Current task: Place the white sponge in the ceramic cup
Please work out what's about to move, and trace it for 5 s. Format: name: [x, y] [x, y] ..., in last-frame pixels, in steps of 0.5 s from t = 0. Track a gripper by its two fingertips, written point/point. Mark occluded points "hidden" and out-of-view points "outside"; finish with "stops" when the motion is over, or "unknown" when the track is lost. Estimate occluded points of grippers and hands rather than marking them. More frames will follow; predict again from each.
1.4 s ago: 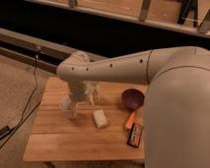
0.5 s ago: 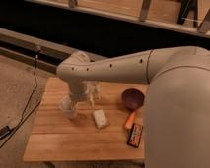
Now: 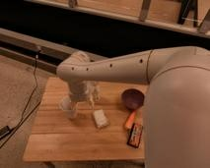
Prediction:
robot's right gripper: [73, 110]/[94, 108] [73, 110]/[94, 108] [73, 110]/[94, 108] [75, 111]/[96, 108] [87, 114]/[106, 108] [94, 117]/[112, 110] [95, 116]/[111, 109] [93, 119]/[110, 113] [92, 119]/[108, 113] [91, 119]/[107, 113] [91, 120]/[106, 114]

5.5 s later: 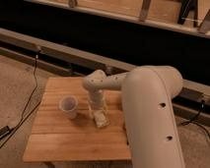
white sponge: [100, 119] [100, 119] [100, 119] [101, 118] [99, 115] [95, 106] [90, 98] [82, 95] [74, 93] [70, 94] [68, 96]
robot's right gripper: [90, 119]/[106, 113] [91, 118]/[106, 112] [91, 118]/[105, 112] [97, 115]/[100, 113] [97, 110]/[98, 110] [93, 101]/[94, 100] [86, 93]/[87, 92] [78, 89]/[79, 88] [69, 88]/[70, 87] [64, 89]/[65, 88] [61, 92]/[62, 91]

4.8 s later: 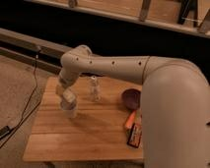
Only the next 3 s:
white sponge: [69, 96] [68, 98] [68, 99] [68, 99] [67, 101] [67, 104] [67, 104]
robot's right gripper: [62, 91]/[63, 90] [61, 94]/[62, 93] [58, 97]/[64, 90] [54, 102]/[67, 86] [54, 102]/[67, 86] [54, 101]/[67, 85] [58, 97]/[73, 82]

